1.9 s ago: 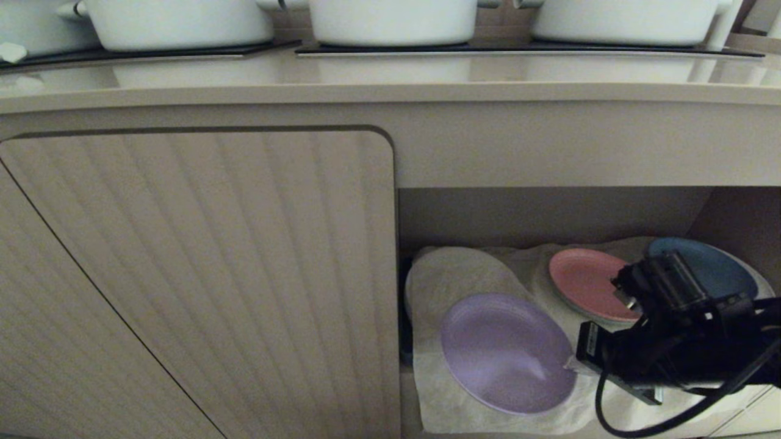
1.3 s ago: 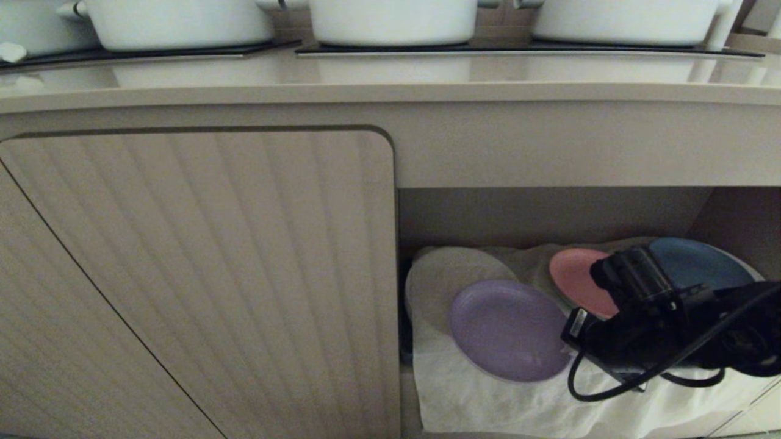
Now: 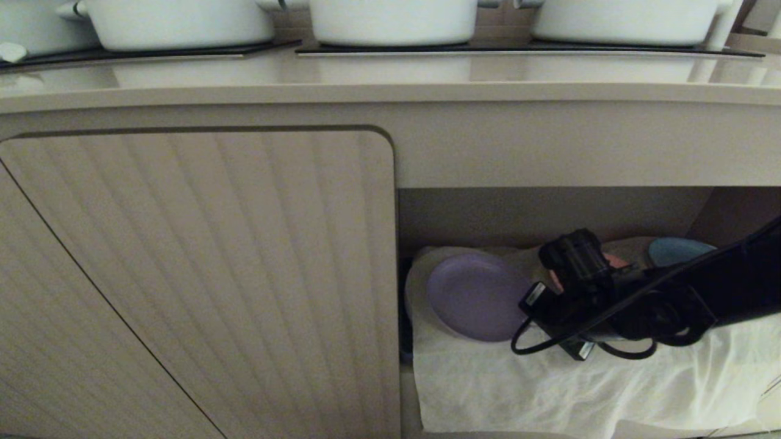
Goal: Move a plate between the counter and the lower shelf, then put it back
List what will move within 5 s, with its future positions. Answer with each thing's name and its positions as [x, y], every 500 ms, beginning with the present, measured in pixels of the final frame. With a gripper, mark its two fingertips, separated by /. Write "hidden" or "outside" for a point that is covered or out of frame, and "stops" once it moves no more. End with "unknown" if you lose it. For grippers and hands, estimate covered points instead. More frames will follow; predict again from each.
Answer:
robot's right gripper: [529, 325]/[532, 327] [520, 321]/[523, 323] [516, 317]/[518, 319] [515, 318]/[517, 320] [512, 317]/[515, 319] [505, 309]/[523, 325] [500, 298]/[534, 328] [501, 298]/[542, 333] [504, 300]/[549, 339] [510, 304]/[558, 344] [521, 315]/[574, 358]

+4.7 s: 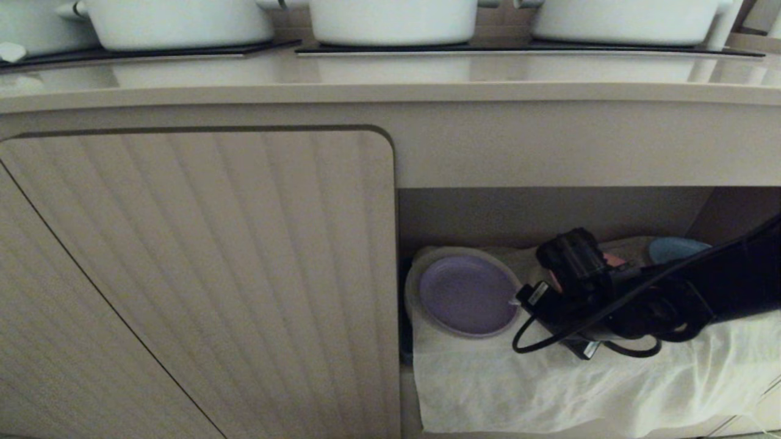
robot's right gripper: [513, 305]/[563, 346] [526, 324]/[581, 368] [552, 357]/[610, 402] [613, 424]/[630, 436] outside outside outside outside outside outside outside

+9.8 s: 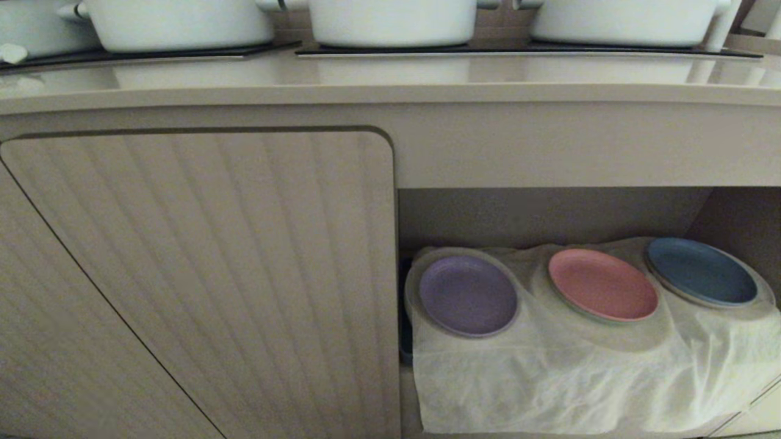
robot's right gripper: outside [717, 435]/[718, 432] [602, 372]/[603, 370] [554, 340]/[555, 339] [536, 315]/[538, 315] [530, 310]/[532, 310] [526, 316]/[527, 316] [526, 312]/[528, 313] [513, 306]/[536, 311] [503, 304]/[538, 312] [493, 301]/[533, 311]

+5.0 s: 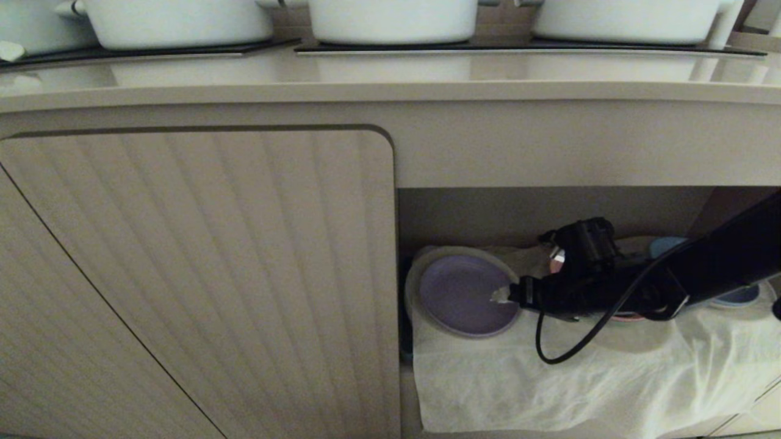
purple plate: [469, 295] [469, 295] [469, 295] [468, 295] [467, 294] [466, 294] [464, 294] [454, 292] [453, 293] [460, 302] [470, 316]
robot's right gripper: [493, 301]/[533, 311] [479, 293]/[520, 306] [477, 295]/[518, 308] [474, 297]/[516, 310] [471, 297]/[514, 311] [471, 298]/[513, 312] [473, 303]/[514, 315] [488, 308]/[499, 311] [495, 307]/[497, 308] [501, 311]/[504, 312] [515, 326]/[518, 326]

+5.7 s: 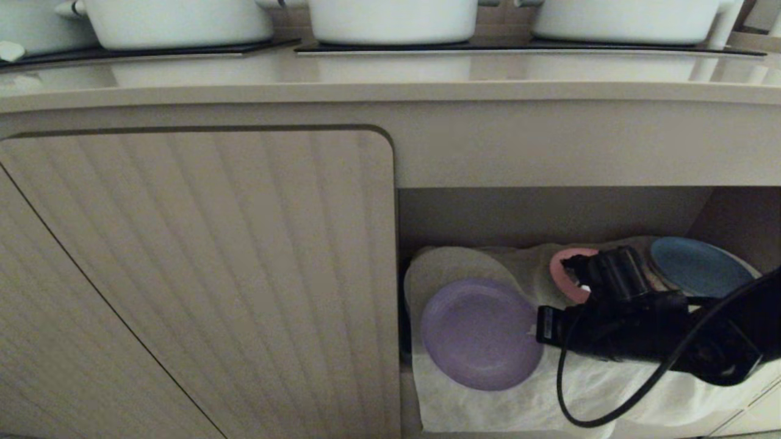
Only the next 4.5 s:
purple plate: [483, 334] [504, 358] [531, 392] [553, 409] [579, 429] [588, 434] [592, 435] stops
robot's right gripper: [534, 335]/[536, 336] [557, 356]/[560, 357] [592, 397]/[595, 397] [614, 406]/[617, 406] outside outside outside outside stops

